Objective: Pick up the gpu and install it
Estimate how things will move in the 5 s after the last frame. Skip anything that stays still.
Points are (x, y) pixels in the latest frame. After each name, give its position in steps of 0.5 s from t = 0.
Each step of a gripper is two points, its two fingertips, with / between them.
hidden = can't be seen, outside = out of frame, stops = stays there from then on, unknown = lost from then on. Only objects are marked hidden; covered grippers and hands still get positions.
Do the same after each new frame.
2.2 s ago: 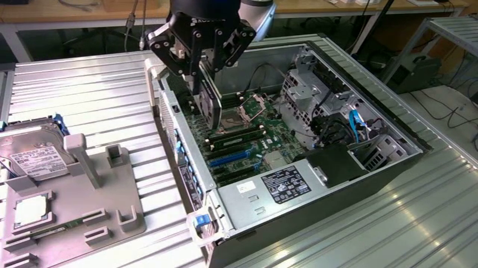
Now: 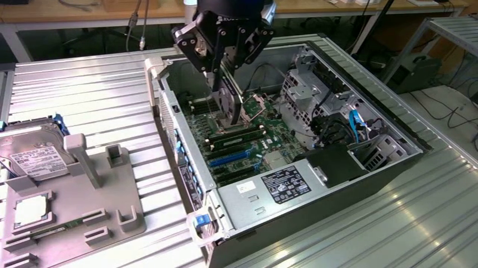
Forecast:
graphics card with fan: (223, 89) (228, 88) (233, 87) (237, 86) (242, 86) (248, 84) (253, 83) (259, 82) (264, 81) (268, 80) (274, 78)
gripper: (226, 85)/(216, 87) (231, 84)/(220, 86) (236, 83)/(225, 86) (240, 83)/(230, 85) (245, 82)/(234, 84) (250, 81)/(240, 83) (255, 80)/(245, 82) (260, 79)/(250, 81) (266, 78)/(256, 80) (271, 77)/(262, 79) (276, 76)/(267, 78)

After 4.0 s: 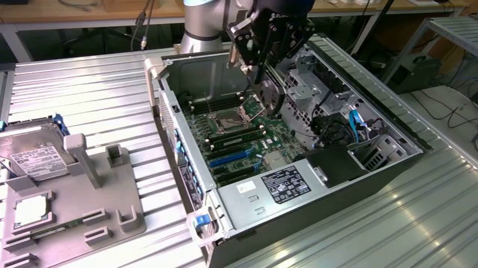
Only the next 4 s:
graphics card with fan: (264, 81) (268, 80) (274, 78) (276, 78) stops
gripper: (266, 78)/(256, 80) (271, 77)/(262, 79) (276, 76)/(267, 78) stops

